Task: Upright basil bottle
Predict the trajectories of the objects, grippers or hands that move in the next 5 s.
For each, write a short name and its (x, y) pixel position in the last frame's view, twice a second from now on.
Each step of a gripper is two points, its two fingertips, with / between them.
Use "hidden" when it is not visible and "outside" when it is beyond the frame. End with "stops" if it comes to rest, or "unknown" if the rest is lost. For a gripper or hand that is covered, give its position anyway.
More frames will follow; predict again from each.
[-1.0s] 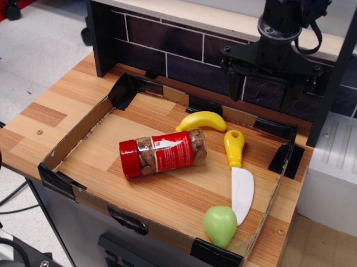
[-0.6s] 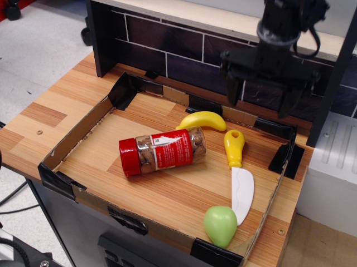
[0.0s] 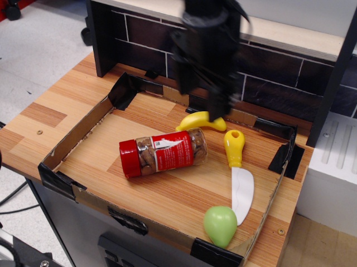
spice bottle with red cap and label: (163, 152) (163, 151) (163, 151) (163, 151) (163, 151) (165, 156) (165, 155) (161, 151) (143, 139) (134, 122) (130, 124)
black robot gripper: (186, 92)/(217, 120) (132, 100)/(156, 127) (104, 120)/(119, 149) (110, 127)/(124, 162) (120, 140)/(133, 175) (116, 151)/(128, 185) (115, 157)/(128, 190) (111, 147)/(123, 180) (98, 126)/(114, 159) (89, 104)/(108, 136) (86, 102)/(108, 134)

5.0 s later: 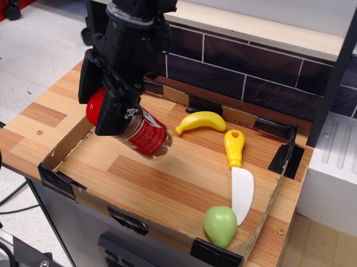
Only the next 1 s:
spice bottle with red cap and label: (130, 124) (105, 136) (100, 145)
black robot gripper: (86, 102)/(108, 134) (63, 113)/(88, 146) (62, 121)/(91, 155)

